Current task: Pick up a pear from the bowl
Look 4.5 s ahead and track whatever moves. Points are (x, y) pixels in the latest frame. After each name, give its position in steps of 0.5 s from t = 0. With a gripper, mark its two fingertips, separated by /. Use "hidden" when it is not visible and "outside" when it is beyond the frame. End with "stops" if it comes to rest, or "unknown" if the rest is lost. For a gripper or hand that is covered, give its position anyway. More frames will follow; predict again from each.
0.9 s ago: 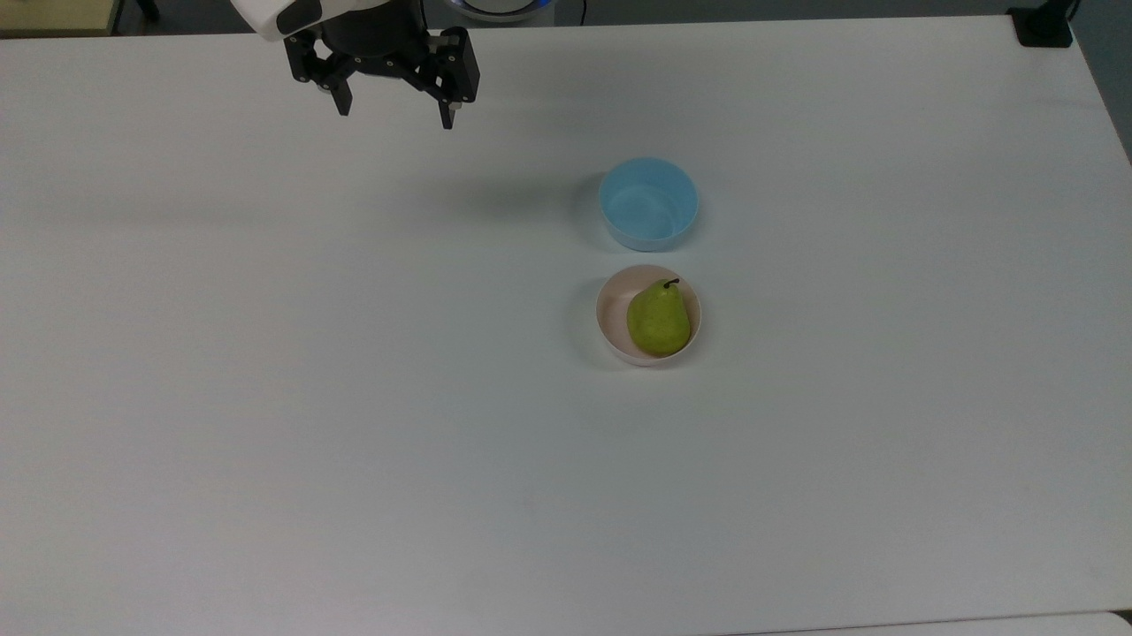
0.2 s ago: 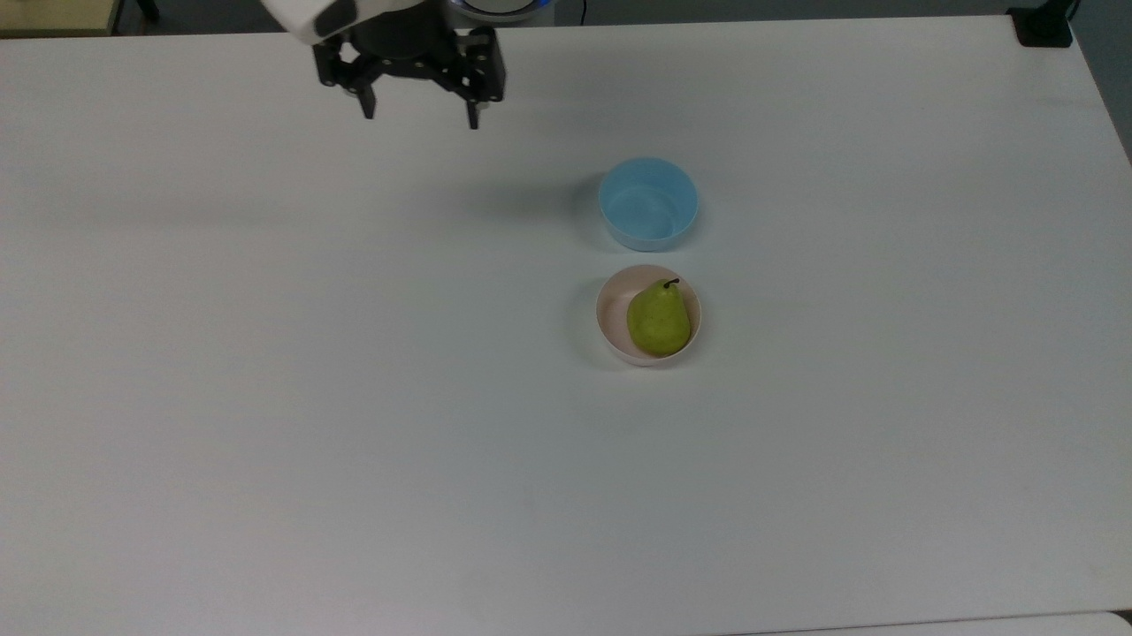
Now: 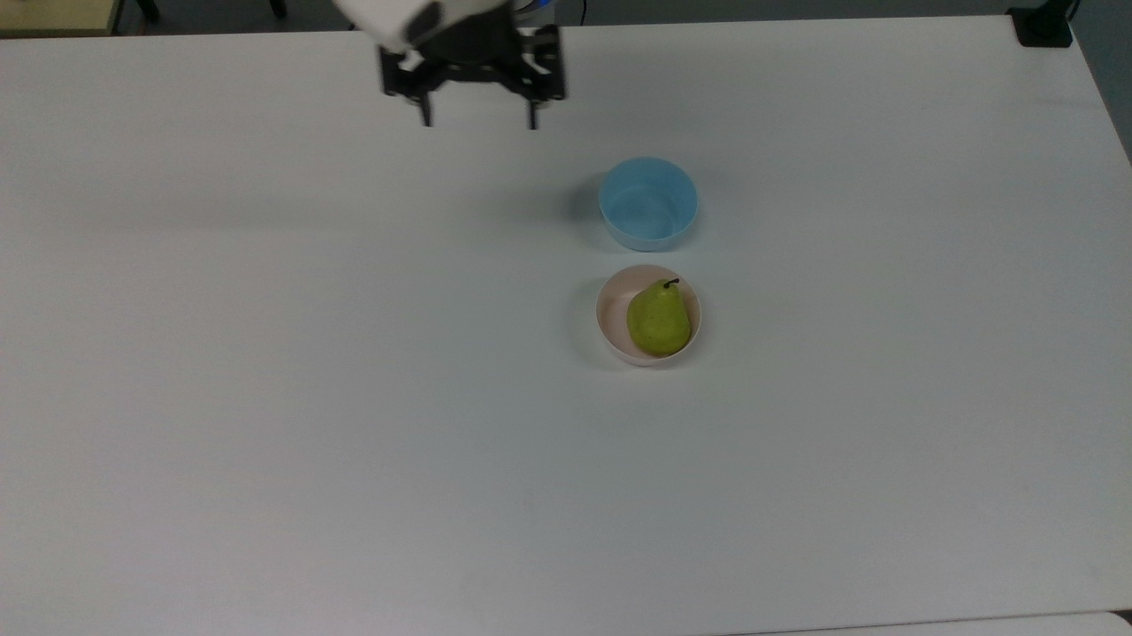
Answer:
green pear: (658, 318) (658, 318) (658, 318) (659, 321) (664, 319) (568, 288) (457, 293) (421, 316) stops
gripper: (431, 120)/(525, 123) (593, 223)/(681, 218) (629, 292)/(707, 285) (637, 315)/(689, 311) (642, 317)/(690, 313) (576, 267)/(632, 268) (395, 273)/(448, 276) (393, 313)/(453, 315) (352, 249)/(441, 258) (346, 99)/(444, 110)

